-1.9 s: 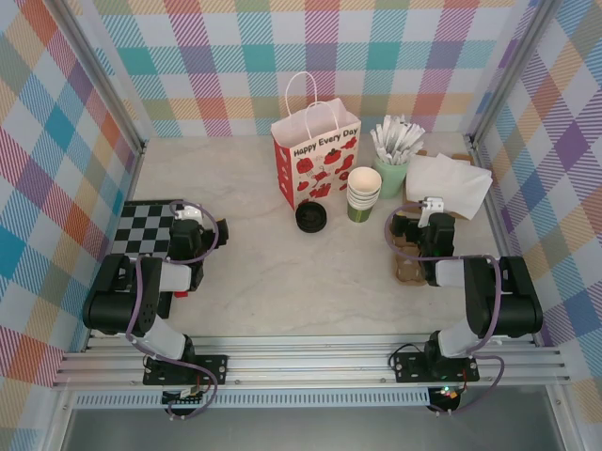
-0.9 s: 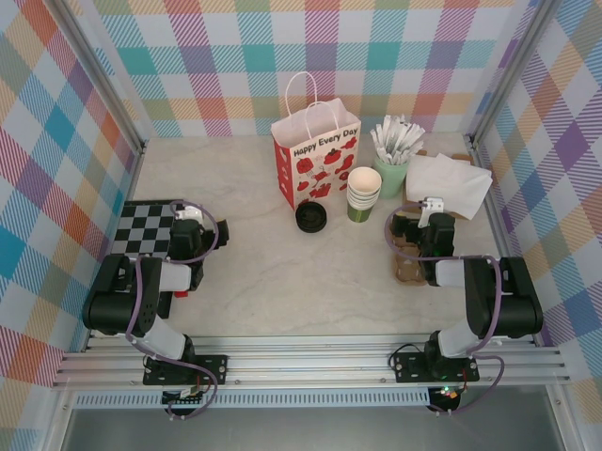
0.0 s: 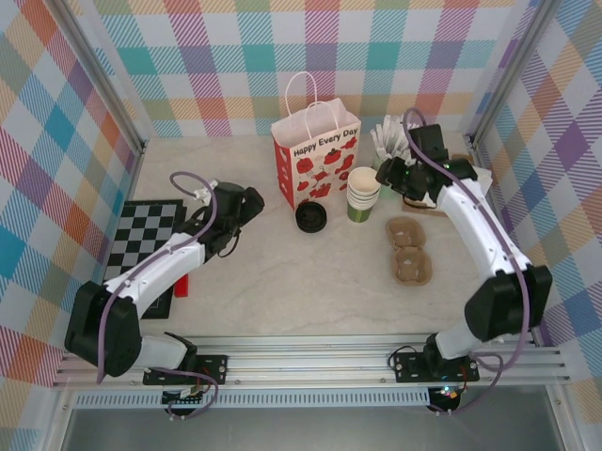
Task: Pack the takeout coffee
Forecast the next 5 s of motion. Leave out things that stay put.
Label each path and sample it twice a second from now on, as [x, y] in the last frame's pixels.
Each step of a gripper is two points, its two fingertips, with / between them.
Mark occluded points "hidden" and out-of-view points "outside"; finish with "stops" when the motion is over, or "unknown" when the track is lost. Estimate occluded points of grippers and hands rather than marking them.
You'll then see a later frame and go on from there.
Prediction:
green paper cup: [363, 188] [363, 188] [361, 188] [364, 179] [359, 181] [346, 215] [330, 254] [325, 256] stops
robot's left gripper: [226, 218]/[252, 198] [231, 224]/[256, 203] [230, 227]/[256, 207] [233, 227]/[259, 207] [239, 222]/[267, 205] [267, 218]/[294, 210] [284, 225]/[306, 220] [290, 223]/[307, 219] [294, 224]/[305, 222] [295, 225]/[300, 224] [297, 223]/[299, 223]
robot's right gripper: [383, 177]/[399, 185] [377, 181]/[384, 183] [376, 184]/[380, 185] [379, 178]/[379, 179] [388, 160]/[389, 160] [364, 225]/[365, 225] [343, 247]/[344, 247] [329, 247]/[347, 248] [334, 230]/[370, 233] stops

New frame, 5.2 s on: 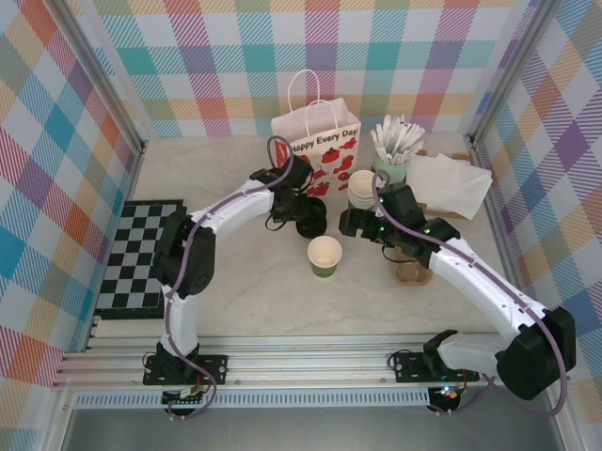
black cup lid: [310, 211] [305, 199] [304, 195] [307, 193] [308, 193] [307, 189] [302, 194] [297, 203] [295, 208] [296, 210] [294, 220]
robot's left gripper: [297, 216]/[298, 216] [291, 201]/[292, 201] [292, 198]/[293, 198] [291, 195]/[291, 195] [269, 197]/[291, 197] [253, 182]/[278, 178] [270, 203]/[285, 199] [282, 204]/[288, 202] [283, 208]/[288, 207] [284, 209]/[284, 209] [278, 217]/[278, 217]
robot's right gripper: [344, 222]/[374, 227] [322, 205]/[343, 207] [310, 192]/[322, 194] [313, 192]/[317, 193] [316, 187]/[320, 186] [310, 184]/[312, 180] [302, 191]/[302, 188] [295, 203]/[295, 201] [294, 205]/[294, 203] [296, 210]/[294, 202] [326, 215]/[353, 187]

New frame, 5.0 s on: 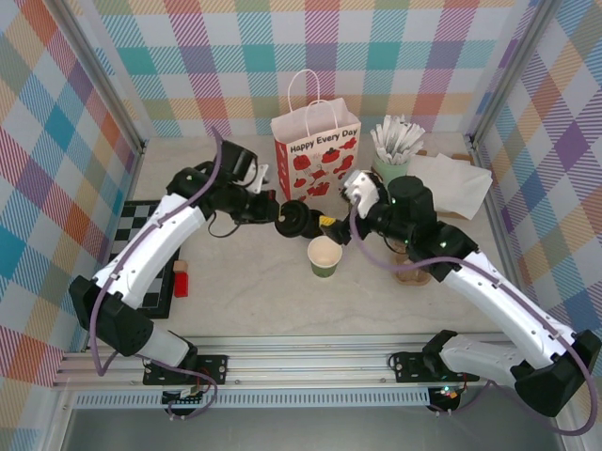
black cup lid: [293, 218] [308, 240] [316, 250] [319, 250] [321, 250] [322, 250] [323, 251] stops
robot's left gripper: [278, 216]/[278, 216] [299, 238]/[299, 238] [305, 243]/[305, 243] [308, 246]/[308, 246] [310, 245]/[310, 245] [311, 244]/[311, 244] [312, 245]/[312, 245] stops
robot's right gripper: [323, 216]/[348, 185] [341, 240]/[363, 250] [338, 250]/[353, 260] [334, 251]/[345, 258] [334, 252]/[344, 259] [335, 255]/[344, 260] [337, 256]/[344, 261] [337, 256]/[344, 261] [341, 253]/[352, 259] stops

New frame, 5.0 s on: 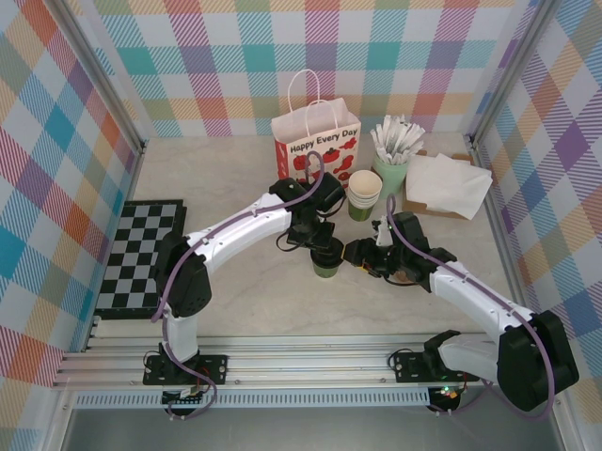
green paper cup: [325, 257] [325, 257] [325, 257] [326, 258] [327, 259] [328, 260] [327, 261] [325, 261] [323, 262] [315, 254] [307, 247]
black cup lid: [327, 253] [326, 251] [325, 253] [327, 253] [328, 253] [328, 254] [327, 255] [325, 256] [323, 256] [315, 249] [307, 241]
robot's left gripper: [317, 246]/[317, 246] [316, 243]/[316, 243] [315, 246]/[315, 246] [316, 246]/[316, 246] [317, 248]/[317, 248] [316, 252]/[316, 252] [313, 246]/[313, 246] [310, 244]/[310, 244] [315, 246]/[315, 246] [302, 238]/[302, 238] [294, 241]/[294, 241]
robot's right gripper: [342, 255]/[352, 261] [341, 255]/[350, 261] [340, 256]/[349, 262] [341, 256]/[350, 262] [343, 257]/[349, 261] [343, 262]/[349, 266] [342, 263]/[354, 270] [342, 244]/[352, 252] [337, 249]/[344, 255] [336, 232]/[349, 243] [321, 251]/[335, 261]

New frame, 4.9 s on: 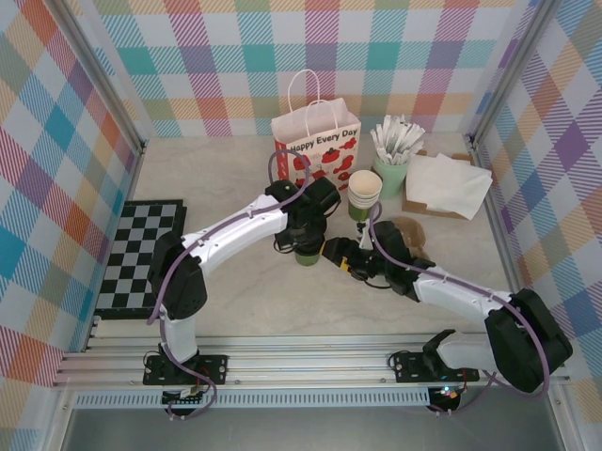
green paper cup: [308, 246] [304, 249] [303, 248] [308, 247] [317, 245] [325, 243] [337, 233] [345, 226] stops
black cup lid: [308, 241] [304, 242] [303, 242] [308, 240] [317, 239] [325, 237] [338, 226] [345, 219] stops
robot's left gripper: [296, 239]/[296, 239] [292, 243]/[292, 243] [292, 244]/[292, 244] [289, 242]/[289, 242] [295, 239]/[295, 239] [314, 233]/[314, 233] [328, 222]/[328, 222] [337, 211]/[337, 211] [333, 213]/[338, 213] [319, 195]/[344, 196] [259, 161]/[296, 153]
robot's right gripper: [322, 250]/[336, 261] [314, 251]/[327, 261] [314, 251]/[325, 262] [314, 245]/[331, 258] [346, 224]/[369, 239] [380, 222]/[403, 240] [378, 223]/[401, 240] [380, 222]/[403, 240] [382, 222]/[405, 240] [395, 226]/[417, 250] [403, 243]/[414, 275]

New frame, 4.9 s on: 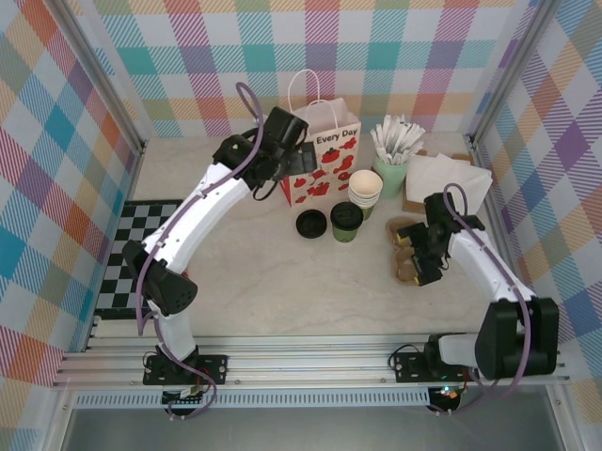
red and white paper bag: [316, 148] [316, 148] [313, 148] [282, 184] [263, 209] [261, 217] [262, 219] [264, 220] [266, 221] [269, 226] [270, 231]
black cup lid: [311, 224] [311, 224] [311, 224] [311, 243] [315, 253] [317, 255] [317, 255] [317, 255] [317, 255] [319, 257] [321, 260]
brown pulp cup carrier: [409, 251] [409, 251] [409, 251] [412, 262] [416, 252] [394, 222] [354, 186] [342, 171] [317, 159] [283, 159] [266, 168]
robot's left gripper: [268, 163]/[306, 158] [255, 135]/[286, 121] [274, 140]/[277, 138] [238, 163]/[239, 162] [205, 212]/[205, 212] [191, 220]/[216, 210] [229, 195]/[258, 191] [250, 185]/[276, 184] [262, 181]/[267, 182] [267, 206]/[269, 208] [267, 202]/[269, 204]
robot's right gripper: [402, 243]/[416, 275] [408, 239]/[414, 269] [409, 248]/[413, 266] [413, 262]/[414, 265] [419, 255]/[420, 258] [403, 210]/[405, 212] [355, 180]/[358, 181] [347, 169]/[350, 170] [318, 150]/[321, 151] [284, 153]/[286, 154] [270, 167]/[272, 169]

